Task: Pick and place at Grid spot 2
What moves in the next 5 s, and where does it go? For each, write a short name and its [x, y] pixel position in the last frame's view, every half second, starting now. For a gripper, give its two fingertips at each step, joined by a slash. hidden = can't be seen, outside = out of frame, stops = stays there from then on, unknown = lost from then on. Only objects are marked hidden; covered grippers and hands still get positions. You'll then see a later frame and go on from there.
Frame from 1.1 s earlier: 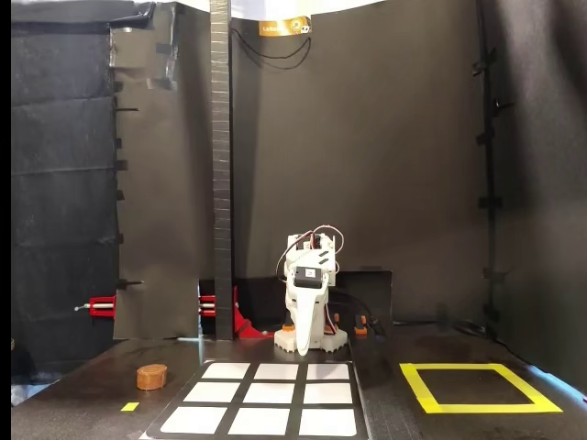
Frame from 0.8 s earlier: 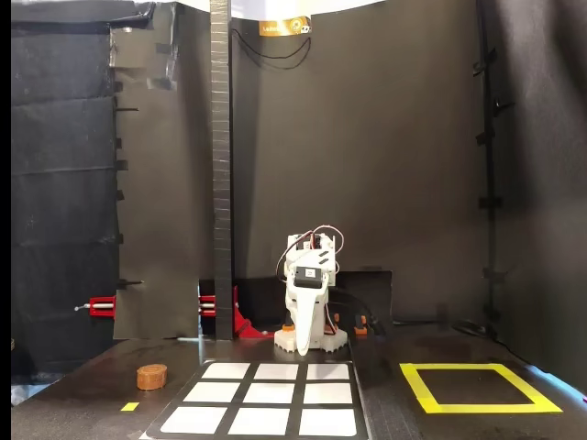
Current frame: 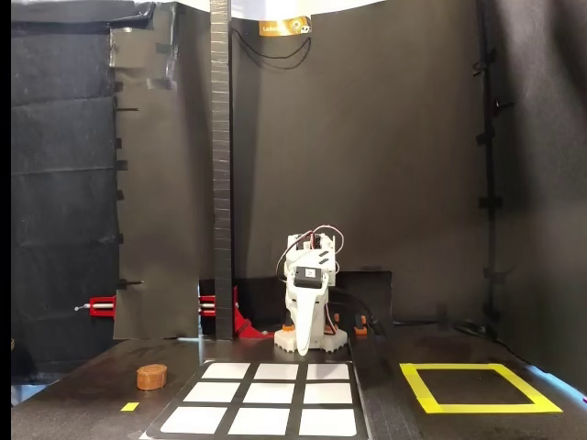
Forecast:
brown wooden cylinder: [151, 377] [151, 377] [151, 377] [151, 377] [151, 377] [151, 377] [151, 377] [151, 377] [150, 377] [154, 356] [196, 341]
white robot gripper: [303, 353]/[303, 355] [297, 345]/[296, 346] [277, 329]/[276, 331] [268, 320]/[267, 322] [219, 319]/[220, 320] [145, 324]/[148, 324] [141, 335]/[183, 337] [138, 376]/[178, 379] [138, 381]/[164, 386] [142, 359]/[168, 365] [189, 347]/[205, 352]

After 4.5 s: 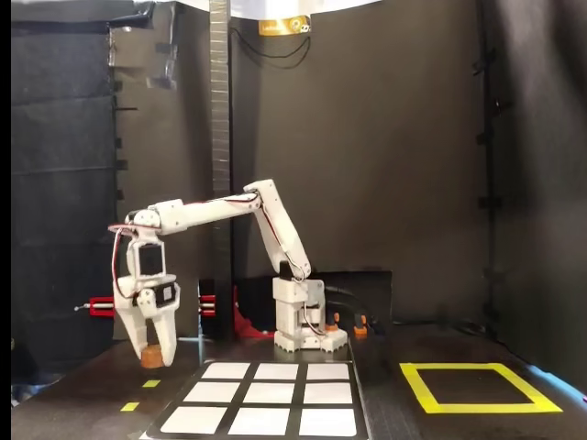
brown wooden cylinder: [154, 356] [196, 341] [238, 327] [281, 313] [255, 352] [253, 399] [254, 409] stops
white robot gripper: [142, 359]/[168, 365] [189, 347]/[205, 352] [236, 334]/[243, 339] [283, 321]/[281, 326] [258, 360]/[252, 369] [256, 407]/[250, 419] [264, 391]/[260, 401] [273, 358]/[270, 364] [282, 324]/[281, 327] [286, 320]/[285, 322] [291, 315]/[290, 317]

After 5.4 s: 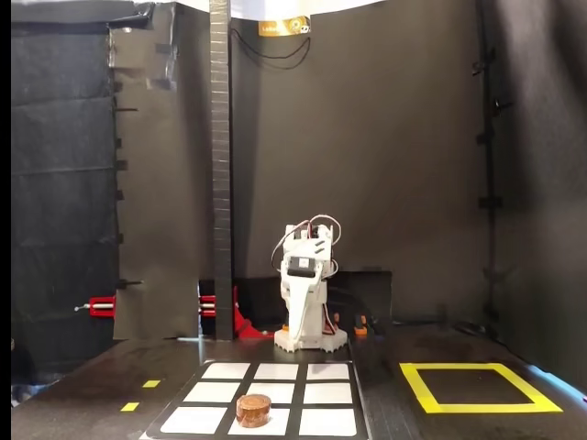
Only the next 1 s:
white robot gripper: [294, 339]/[293, 341] [294, 358]/[293, 361] [294, 358]/[293, 361]

